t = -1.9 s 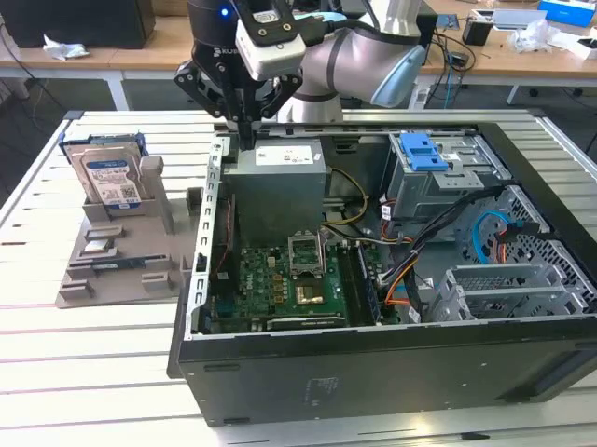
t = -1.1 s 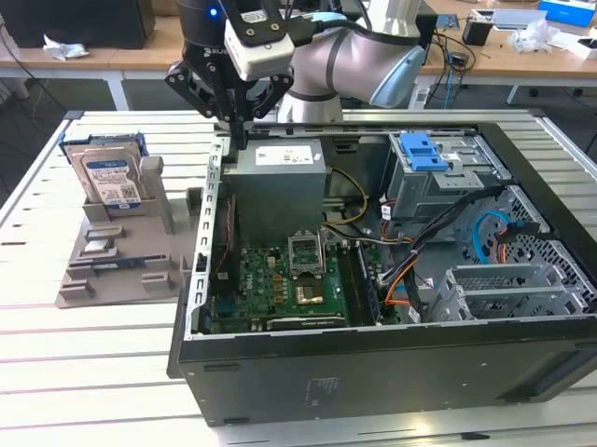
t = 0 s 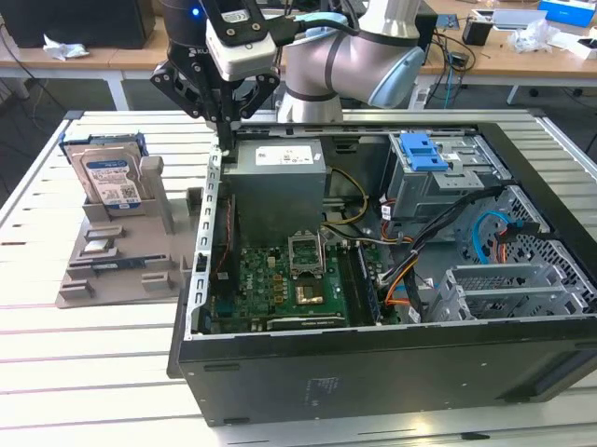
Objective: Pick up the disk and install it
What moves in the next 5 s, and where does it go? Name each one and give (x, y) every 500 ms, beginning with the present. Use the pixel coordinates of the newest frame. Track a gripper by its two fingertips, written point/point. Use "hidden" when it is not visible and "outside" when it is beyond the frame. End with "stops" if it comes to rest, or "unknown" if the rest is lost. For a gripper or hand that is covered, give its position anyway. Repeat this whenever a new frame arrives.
gripper: (226, 147)/(226, 147) (222, 147)/(222, 147) (218, 147)/(217, 147) (213, 147)/(212, 147) (207, 147)/(207, 147) (203, 147)/(202, 147) (199, 147)/(199, 147) (196, 147)/(195, 147) (191, 147)/(190, 147) (187, 147)/(186, 147) (183, 147)/(182, 147)

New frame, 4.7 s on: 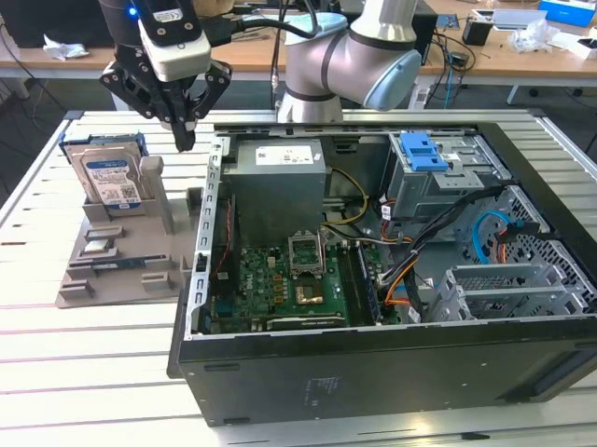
gripper: (185, 147)/(185, 147) (181, 147)/(180, 147) (174, 147)/(173, 147) (166, 148)/(166, 148) (161, 148)/(160, 148) (154, 148)/(154, 148) (148, 148)/(148, 148) (141, 148)/(141, 148) (136, 148)/(135, 148) (130, 148)/(130, 148) (125, 148)/(125, 148)

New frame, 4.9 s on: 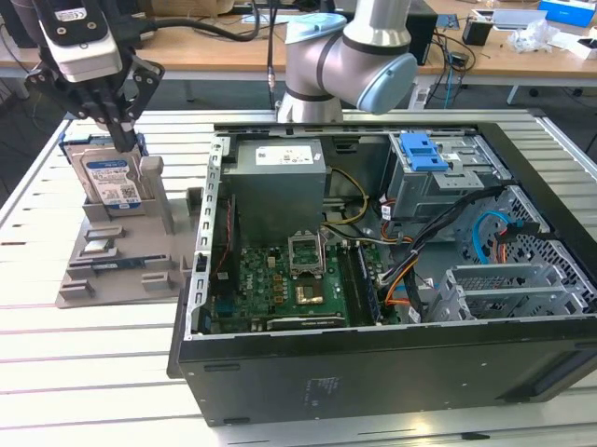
gripper: (127, 148)/(126, 148) (119, 148)/(119, 148) (113, 148)/(113, 148) (107, 148)/(106, 148) (102, 148)/(101, 148) (97, 148)/(96, 148) (91, 149)/(90, 149) (86, 149)/(86, 149) (82, 149)/(81, 149) (77, 149)/(76, 149) (72, 149)/(71, 149)

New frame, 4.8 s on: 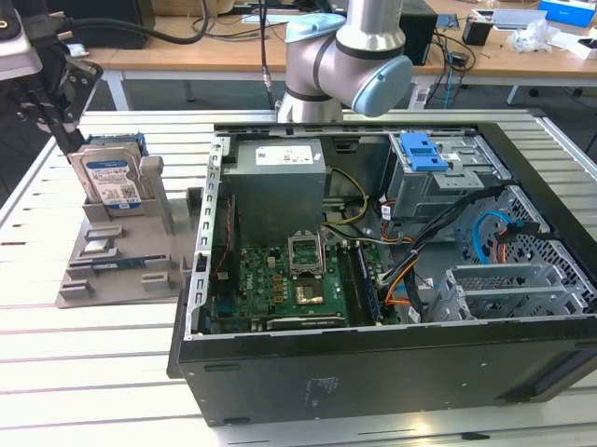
gripper: (73, 149)/(72, 149) (70, 149)/(69, 149) (65, 149)/(65, 149) (61, 149)/(61, 149) (57, 149)/(57, 149) (52, 149)/(51, 149) (49, 149)/(48, 149) (45, 149)/(45, 149) (40, 149)/(40, 149) (37, 149)/(36, 149) (32, 149)/(32, 149)

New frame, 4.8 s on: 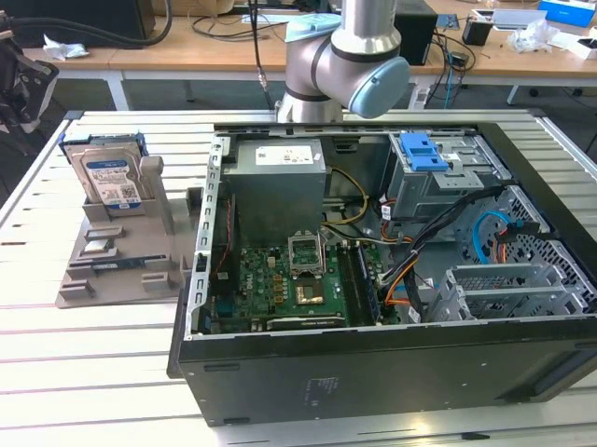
gripper: (35, 149)/(34, 149) (29, 149)/(29, 149) (22, 150)/(22, 149) (22, 148)/(22, 148) (25, 144)/(24, 144) (27, 137)/(27, 137) (30, 129)/(30, 129) (35, 126)/(34, 126) (41, 123)/(41, 123) (46, 123)/(46, 123) (46, 123)/(46, 123)

